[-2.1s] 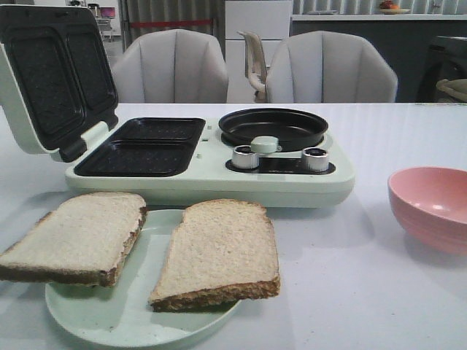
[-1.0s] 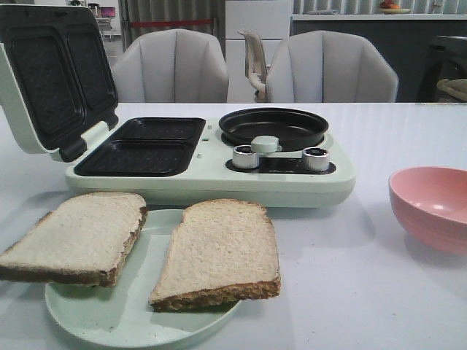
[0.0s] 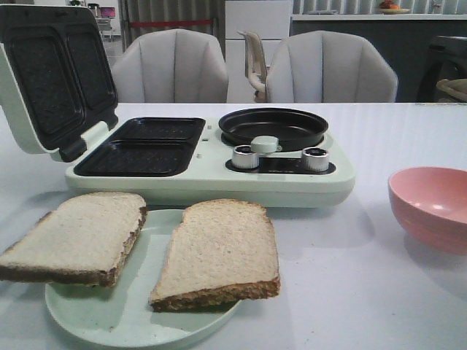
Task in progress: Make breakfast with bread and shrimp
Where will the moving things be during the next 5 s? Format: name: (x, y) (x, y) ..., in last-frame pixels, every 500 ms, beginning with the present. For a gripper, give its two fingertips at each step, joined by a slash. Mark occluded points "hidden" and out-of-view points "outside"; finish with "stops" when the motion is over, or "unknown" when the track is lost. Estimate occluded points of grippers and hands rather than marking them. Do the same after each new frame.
bread slice with dark crust: (77, 238) (77, 238) (77, 238) (77, 238) (77, 238) (77, 234) (84, 186) (99, 87) (140, 73) (158, 85) (152, 102)
robot's left gripper: outside outside outside outside (2, 214)/outside (44, 220)/(37, 276) (34, 230)/(32, 253) (7, 70)/(12, 93) (84, 32)/(88, 50) (128, 51)/(132, 65) (125, 62)/(130, 82)

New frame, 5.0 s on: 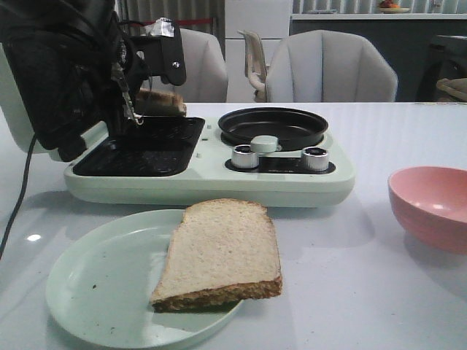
bread slice with dark crust: (152, 103) (155, 109) (155, 122) stops
bread slice with golden crust: (220, 254) (220, 254) (220, 254) (220, 254) (220, 254) (220, 254) (220, 254) (222, 253) (229, 245) (220, 154) (175, 107)
robot's left gripper: (125, 62)/(130, 82) (127, 55)/(136, 90) (120, 37)/(131, 76) (63, 8)/(96, 48) outside outside stops
robot's right gripper: outside outside outside outside outside outside (330, 233)/(388, 255) (239, 246)/(287, 261) (248, 228)/(269, 235) (245, 110)/(266, 120) (181, 82)/(200, 92)

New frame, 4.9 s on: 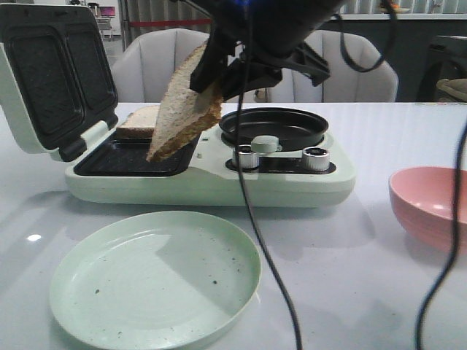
bread slice with golden crust: (186, 104) (126, 121) (142, 142) (144, 147) stops
mint green sandwich maker lid: (55, 79) (55, 79) (55, 79) (55, 79) (55, 79) (55, 79) (55, 79) (55, 79) (55, 79) (70, 87) (99, 103)
robot's left gripper: outside outside outside outside outside outside outside outside outside outside/(2, 29) (38, 16)/(44, 10)
robot's right gripper: (195, 85)/(214, 95) (135, 102)/(153, 112) (152, 125)/(188, 139) outside outside outside stops

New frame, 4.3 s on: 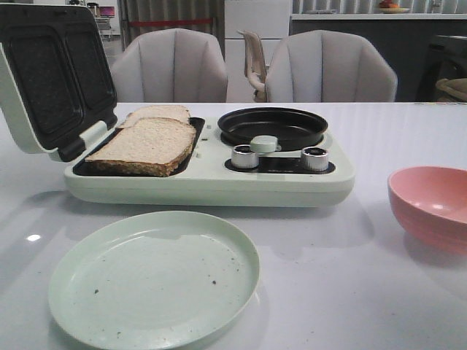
mint green sandwich maker lid: (55, 79) (84, 95) (113, 111) (142, 126) stops
pink bowl: (441, 209) (441, 209) (441, 209) (441, 209) (441, 209) (441, 209) (441, 209) (441, 209) (439, 201) (405, 117) (337, 18)
orange shrimp: hidden hidden hidden hidden hidden hidden hidden hidden hidden (396, 139) (325, 51)
orange shrimp: hidden hidden hidden hidden hidden hidden hidden hidden hidden (418, 138) (345, 49)
robot's left gripper: outside (17, 24)/(24, 18) (58, 11)/(65, 5) (74, 33)/(81, 30) outside outside outside stops
robot's right gripper: outside outside outside outside outside outside outside outside outside (462, 68)/outside outside

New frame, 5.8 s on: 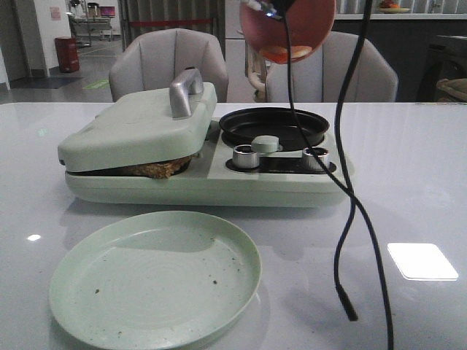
pink bowl: (288, 17) (298, 2) (292, 17) (294, 34) (298, 36) (299, 48) (361, 42) (456, 122) (458, 175) (452, 199) (452, 200)
orange shrimp: (276, 54) (287, 13) (279, 44) (283, 69) (282, 87) (258, 133) (254, 134) stops
orange shrimp: (296, 52) (306, 13) (300, 43) (301, 68) (301, 87) (283, 136) (271, 136) stops

